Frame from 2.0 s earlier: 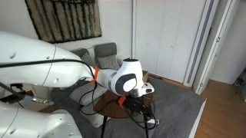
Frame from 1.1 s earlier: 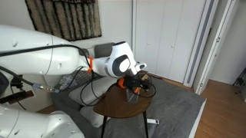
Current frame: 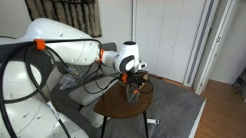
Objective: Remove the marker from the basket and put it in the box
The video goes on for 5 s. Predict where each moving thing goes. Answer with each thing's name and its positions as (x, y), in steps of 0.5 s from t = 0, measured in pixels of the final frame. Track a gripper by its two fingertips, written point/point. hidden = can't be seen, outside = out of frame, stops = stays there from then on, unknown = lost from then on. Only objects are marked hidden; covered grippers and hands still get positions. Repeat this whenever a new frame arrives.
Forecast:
gripper: (138, 88)/(131, 87) (137, 90)/(129, 88) (136, 92)/(130, 90) (135, 93)/(130, 91) (135, 93)/(130, 92) (134, 94)/(131, 92) (135, 94)/(133, 93) (137, 95)/(131, 92) (135, 95)/(133, 94) stops

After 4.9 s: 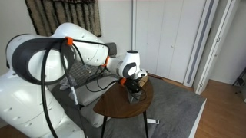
grey marker with orange cap: (135, 95) (135, 92) (137, 84) (129, 79) (116, 86) (112, 95) (108, 103) (105, 104) stops
gripper: (135, 95)/(133, 94) (136, 91)/(135, 91) (138, 83)/(136, 83) (130, 76)/(128, 77) (118, 85)/(116, 85) (115, 99)/(114, 99) (116, 101)/(111, 100) (118, 96)/(108, 95) (114, 92)/(104, 93) (112, 93)/(102, 93) (109, 95)/(100, 96)

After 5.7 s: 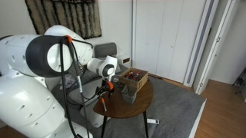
grey marker with orange cap: (104, 104) (104, 104) (104, 104) (104, 104) (104, 104) (104, 104) (104, 100) (102, 86) (112, 71) (120, 68) (125, 71)
gripper: (109, 97)/(99, 99) (109, 95)/(99, 97) (108, 92)/(98, 95) (105, 95)/(95, 96) (107, 98)/(98, 100) (105, 100)/(101, 101) (105, 98)/(103, 98) (103, 84)/(101, 84) (113, 67)/(111, 67) (123, 62)/(122, 62) (128, 59)/(124, 60)

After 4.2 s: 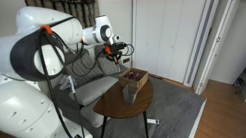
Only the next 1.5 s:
grey marker with orange cap: (118, 66) (122, 69) (127, 72) (131, 75)
gripper: (118, 64)/(117, 64) (126, 61)/(125, 62) (127, 56)/(121, 58) (120, 55)/(110, 58)

